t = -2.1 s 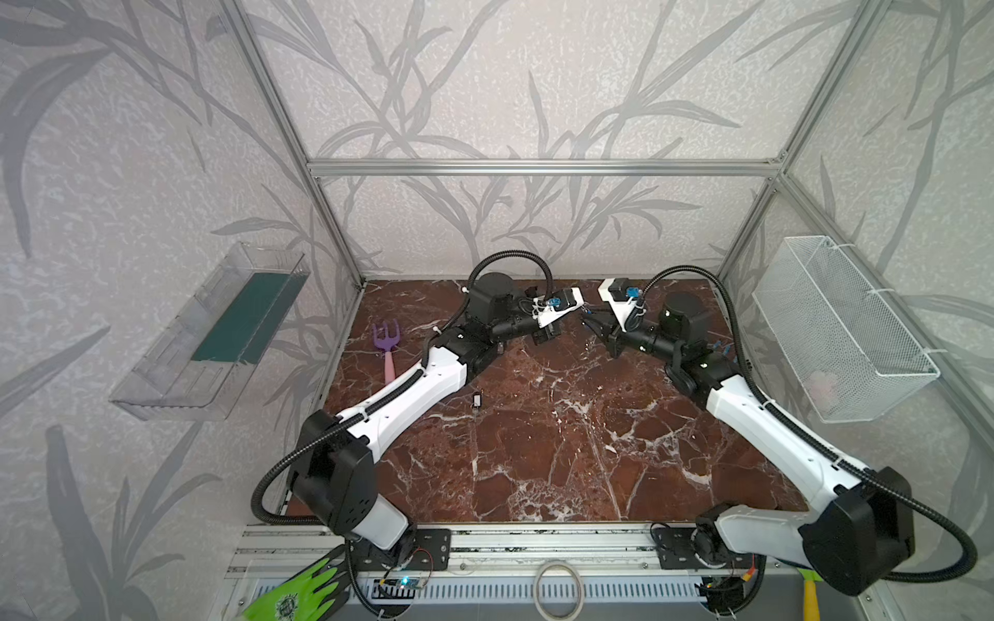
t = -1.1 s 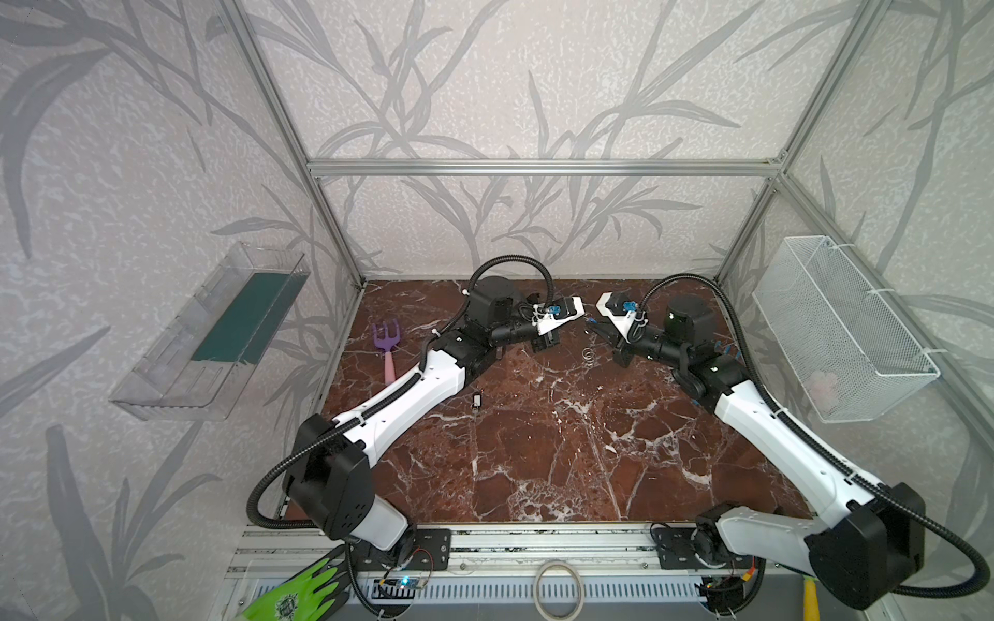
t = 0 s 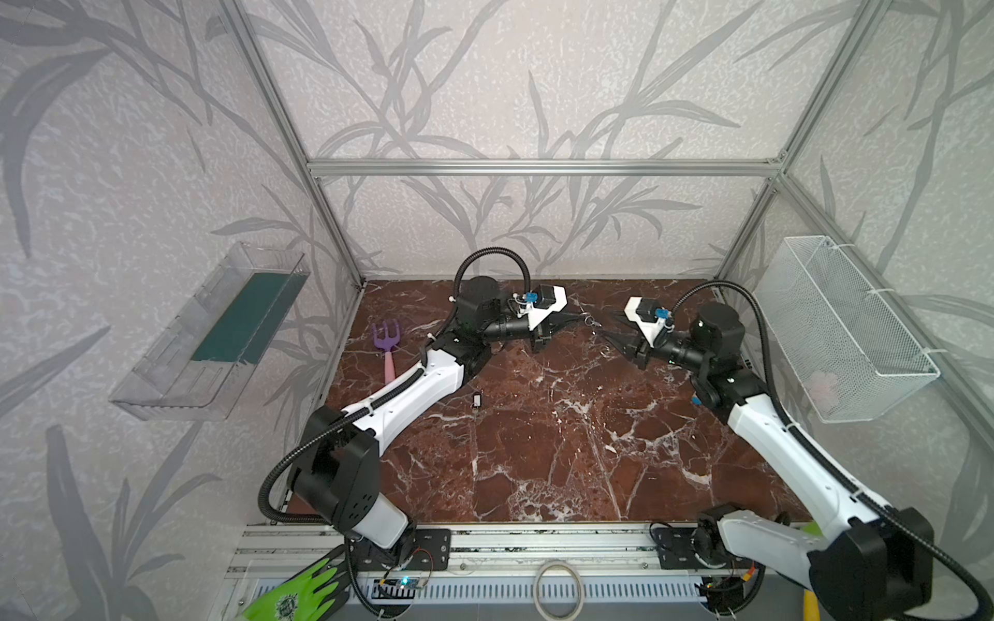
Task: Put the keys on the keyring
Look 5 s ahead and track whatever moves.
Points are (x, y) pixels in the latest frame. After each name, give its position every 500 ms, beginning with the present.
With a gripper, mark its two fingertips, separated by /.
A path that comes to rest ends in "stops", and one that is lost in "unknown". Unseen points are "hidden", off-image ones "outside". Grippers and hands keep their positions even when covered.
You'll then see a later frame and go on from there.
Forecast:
right gripper: (599, 328)/(598, 332) (609, 309)/(601, 323) (593, 311)/(591, 321) (586, 312)/(586, 317) (586, 314)/(586, 317) (586, 317)/(586, 321) (587, 321)/(587, 326) stops

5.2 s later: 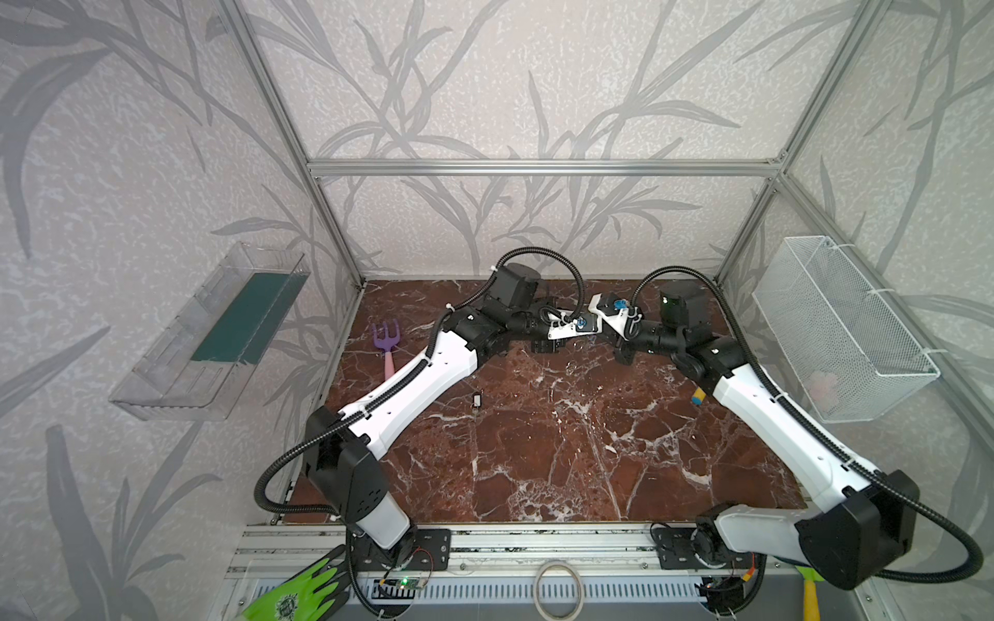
metal plate with keyrings: (573, 342) (574, 343) (575, 343) (570, 337) (567, 339) (568, 340) (569, 339) (570, 336) (571, 329) (574, 323) (578, 318)
left gripper: (590, 321)/(590, 324) (593, 324)/(593, 327) (593, 324)/(593, 328) (588, 318)/(588, 321) (584, 320)/(584, 323) (586, 321)/(586, 324) (590, 320)/(590, 323) (590, 317)/(590, 320) (585, 308)/(585, 311) (585, 300)/(585, 303) (586, 293)/(586, 297)
right gripper: (595, 326)/(595, 331) (597, 328)/(597, 333) (599, 329)/(599, 334) (593, 338)/(593, 343) (591, 342)/(591, 346) (592, 339)/(592, 343) (593, 335)/(592, 339) (596, 330)/(594, 335) (604, 324)/(601, 330) (601, 313)/(597, 321) (594, 301)/(590, 310)

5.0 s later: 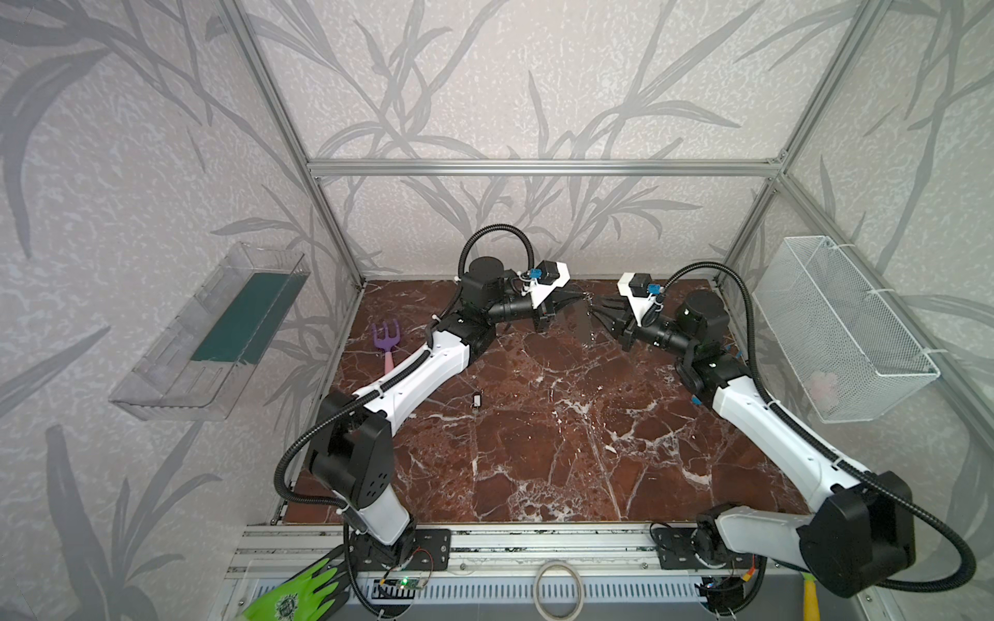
metal plate with keyrings: (578, 318) (581, 318) (575, 318) (575, 321) (575, 324) (572, 328) (568, 334) (563, 339) (562, 342) stops
left gripper: (586, 293)/(586, 297) (586, 293)/(586, 297) (584, 296)/(584, 299) (585, 298)/(585, 301) (585, 300)/(585, 303) (583, 303)/(583, 306) (581, 308)/(581, 311) (578, 314)/(578, 317) (575, 318)/(575, 321) (571, 322)/(571, 325) (565, 326)/(565, 329)
right gripper: (595, 301)/(590, 310) (589, 300)/(587, 305) (590, 301)/(588, 306) (589, 301)/(589, 306) (589, 305)/(588, 311) (587, 308)/(586, 314) (586, 312)/(586, 317) (586, 316)/(586, 321) (584, 317)/(584, 322) (580, 319)/(580, 323) (570, 326)/(570, 329)

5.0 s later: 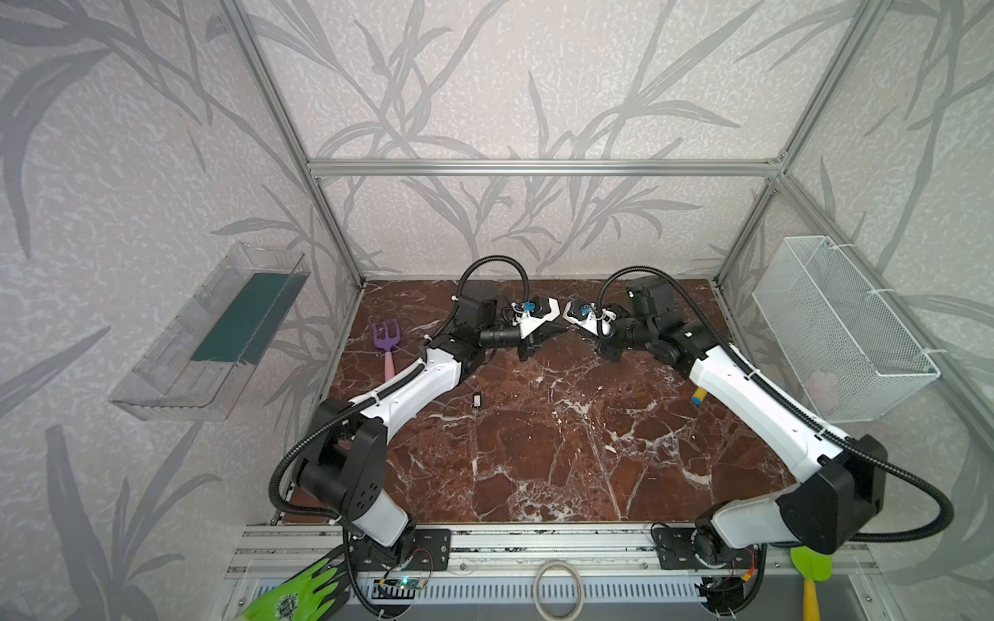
metal plate with keyrings: (562, 348) (567, 347) (568, 355) (556, 372) (558, 366) (567, 360) stops
left gripper: (565, 326)/(565, 329) (566, 325)/(566, 329) (549, 330)/(549, 336) (515, 338)/(515, 347) (508, 335)/(506, 344) (509, 334)/(506, 343) (508, 337)/(505, 345) (503, 352)/(498, 361) (510, 358)/(504, 366) stops
right gripper: (570, 326)/(570, 329) (569, 326)/(569, 329) (559, 336)/(559, 339) (536, 355)/(536, 358) (536, 349)/(536, 352) (541, 343)/(541, 346) (539, 338)/(541, 344) (572, 321)/(576, 327) (593, 356)/(598, 362) (593, 356)/(598, 360) (597, 349)/(601, 354)

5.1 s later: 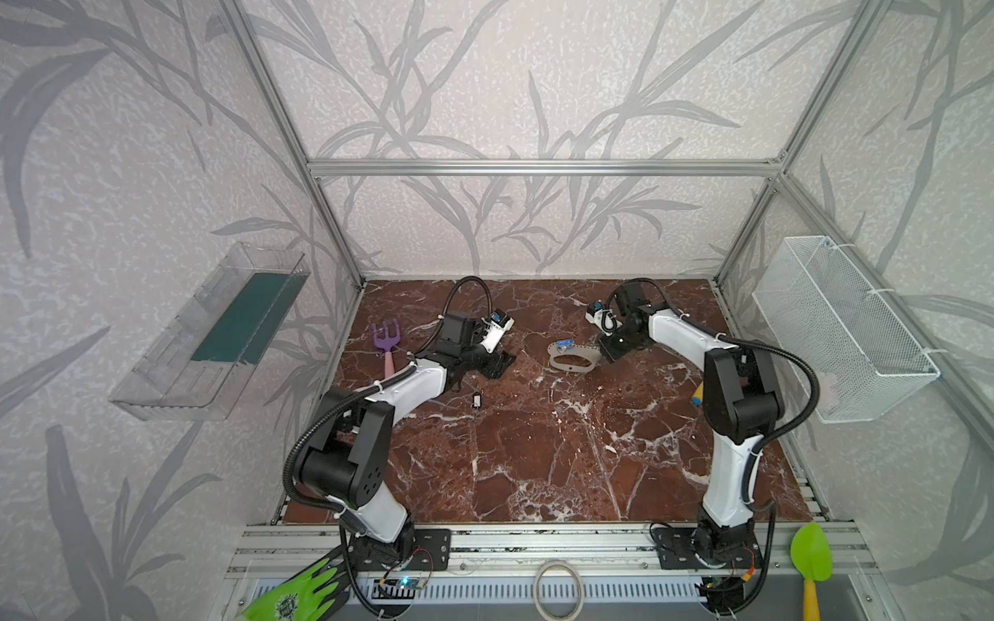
metal plate with keyrings: (573, 357) (606, 337) (598, 346) (582, 351) (576, 353) (573, 354) (578, 356) (594, 360) (592, 355) stops
key with blue tag: (564, 343) (609, 352) (596, 365) (571, 369) (556, 366) (546, 365) (558, 378) (585, 395) (577, 382) (582, 370) (574, 369)
left gripper: (516, 356)/(511, 363) (521, 345)/(517, 354) (535, 333)/(533, 341) (559, 339)/(557, 345) (565, 342)/(563, 346) (567, 340)/(565, 345) (570, 335)/(569, 340) stops
right gripper: (598, 348)/(601, 352) (598, 320)/(600, 323) (591, 324)/(591, 328) (585, 330)/(585, 333) (583, 332)/(583, 335) (582, 334)/(582, 337) (580, 333)/(580, 336) (586, 335)/(586, 338) (592, 338)/(592, 341) (587, 334)/(587, 337) (585, 332)/(585, 335)

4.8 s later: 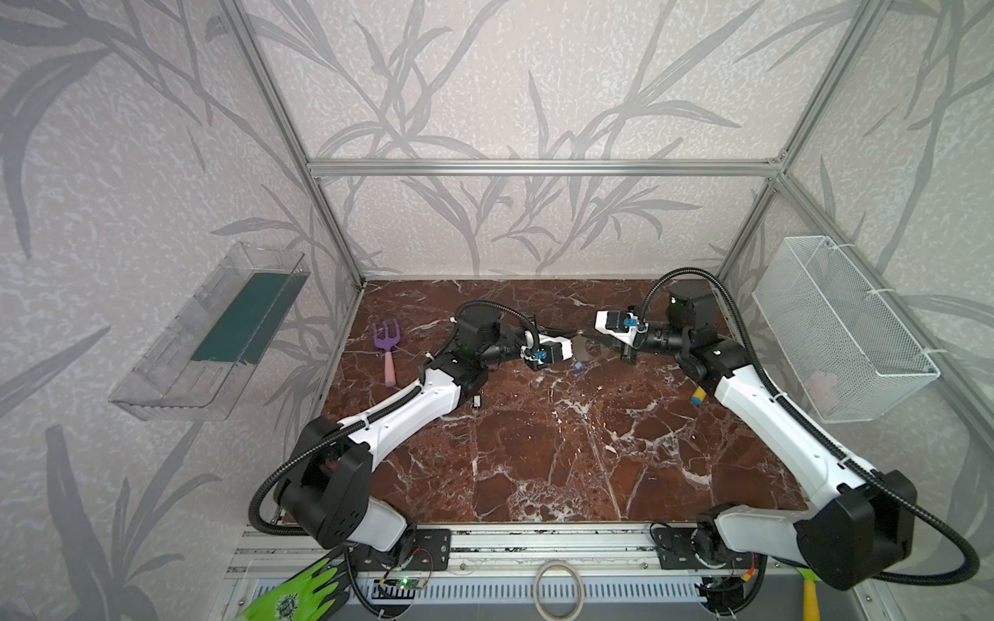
metal plate with keyrings: (590, 349) (587, 352) (583, 355) (580, 351) (575, 346) (567, 345) (556, 337) (557, 341) stops
key with blue tag: (579, 366) (568, 371) (560, 382) (561, 376) (563, 368) (546, 378) (539, 372) (539, 376) (539, 380) (549, 369) (541, 367)
left gripper: (573, 335)/(573, 342) (573, 335)/(573, 340) (576, 334)/(576, 338) (575, 330)/(575, 333) (573, 326)/(573, 329) (574, 322)/(574, 325) (572, 316)/(572, 319) (572, 319)/(572, 322) (573, 323)/(573, 326) stops

